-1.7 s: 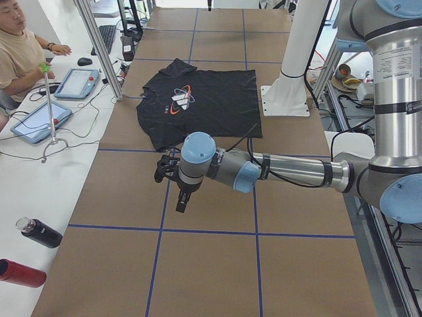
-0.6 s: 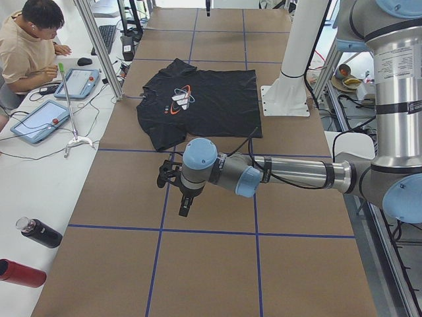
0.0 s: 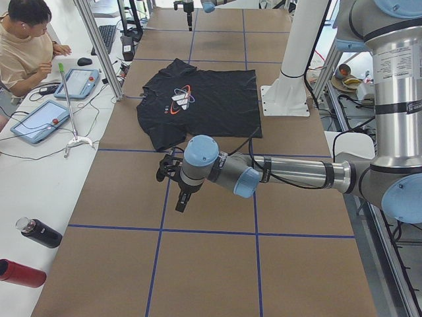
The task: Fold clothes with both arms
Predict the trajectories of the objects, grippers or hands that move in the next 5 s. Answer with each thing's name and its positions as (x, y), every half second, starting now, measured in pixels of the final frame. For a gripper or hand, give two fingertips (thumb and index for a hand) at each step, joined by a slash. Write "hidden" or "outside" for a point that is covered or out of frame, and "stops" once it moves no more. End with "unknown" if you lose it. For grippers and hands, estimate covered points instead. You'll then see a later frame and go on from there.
hand on the left: (49, 63)/(52, 66) (50, 62)/(53, 64) (51, 60)/(54, 62) (48, 56)/(52, 58) (46, 52)/(51, 53) (46, 51)/(50, 52) (45, 51)/(50, 51) (45, 51)/(50, 51) (45, 50)/(50, 51) (44, 49)/(48, 49) (42, 48)/(46, 48)
hand on the right: (65, 54)/(71, 53) (63, 51)/(69, 50) (60, 48)/(66, 48) (55, 50)/(60, 52) (50, 53)/(55, 54) stops
robot's right gripper: (191, 31)/(191, 27) (182, 47)/(183, 42) (177, 57)/(179, 52) (177, 59)/(179, 55) (178, 60)/(178, 58) (178, 58)/(178, 58) (185, 54)/(185, 54) (183, 55)/(183, 55) (178, 65)/(178, 65) (176, 76)/(176, 76) (174, 79)/(174, 79)

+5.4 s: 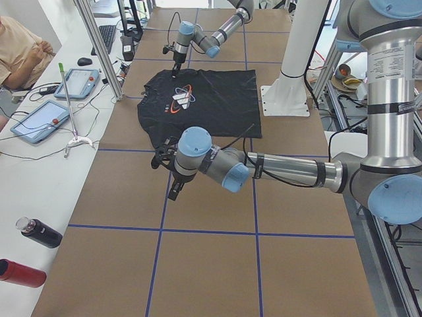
robot's left gripper: (173, 194)/(184, 175) (163, 162)/(173, 145) (163, 147)/(172, 132) (152, 152)/(160, 138) (153, 151)/(159, 139) (153, 149)/(156, 142) (154, 149)/(158, 142) (155, 149)/(158, 144) (156, 148)/(157, 145) (158, 128)/(159, 128) (166, 109)/(166, 109)
robot's right gripper: (174, 80)/(175, 78) (185, 70)/(188, 65) (196, 61)/(199, 57) (202, 59)/(205, 55) stops

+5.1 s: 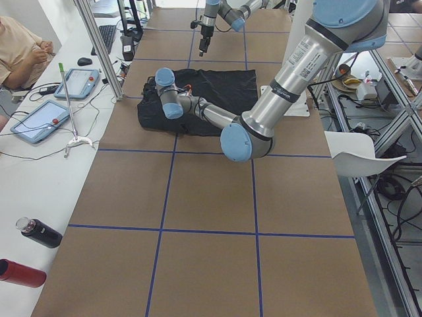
robot's left gripper: (167, 107)/(167, 107) (164, 104)/(164, 104) (167, 105)/(168, 99) (180, 107)/(182, 92) (186, 107)/(186, 92) (187, 108)/(187, 92) (187, 109)/(187, 93) stops
robot's right gripper: (201, 56)/(205, 52) (201, 56)/(205, 53) (201, 56)/(205, 53) (207, 60)/(215, 57) (228, 64)/(235, 60) (241, 70)/(248, 67) (249, 72)/(254, 68) (250, 72)/(255, 67) stops

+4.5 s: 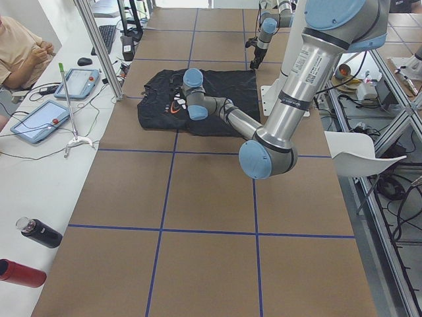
robot's left gripper: (188, 111)/(188, 95) (188, 111)/(188, 95) (188, 111)/(188, 95) (197, 111)/(195, 95) (219, 126)/(216, 111) (240, 129)/(234, 115) (255, 133)/(249, 121) (260, 139)/(254, 128) (262, 139)/(257, 130) (262, 137)/(259, 132) (261, 131)/(261, 131)

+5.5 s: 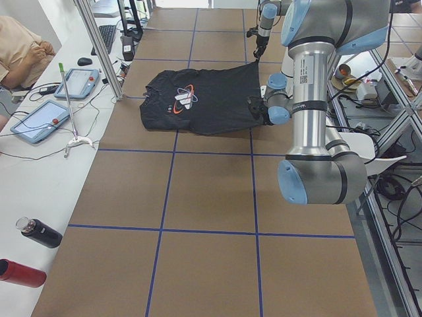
black printed t-shirt: (202, 100) (202, 97) (196, 96) (189, 96) (182, 96) (180, 97) (178, 98) stops
robot's left gripper: (265, 122)/(265, 122) (263, 108)/(263, 108) (241, 101)/(241, 101) (209, 111)/(209, 111) (186, 116)/(186, 116) (174, 116)/(174, 115) (166, 120)/(166, 119) (160, 124)/(160, 124) (157, 128)/(157, 128) stops
robot's right gripper: (257, 61)/(257, 61) (255, 53)/(255, 53) (240, 48)/(240, 48) (217, 45)/(217, 45) (198, 44)/(198, 44) (181, 49)/(181, 49) (170, 54)/(170, 54) (170, 57)/(170, 57) (170, 59)/(170, 59) (168, 61)/(168, 61) (167, 63)/(167, 62)

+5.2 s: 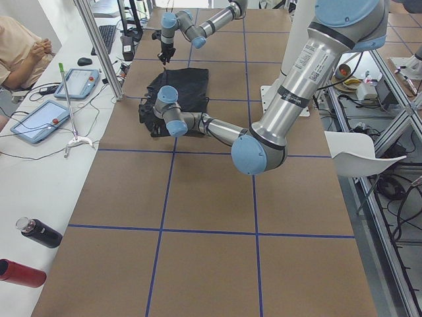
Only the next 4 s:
robot's right gripper: (165, 64)/(168, 62) (167, 65)/(174, 61) (189, 62)/(197, 60) (204, 67)/(211, 64) (205, 69)/(212, 66) (205, 71)/(212, 68) (204, 72)/(211, 69) (206, 72)/(209, 70) (207, 70)/(207, 70)

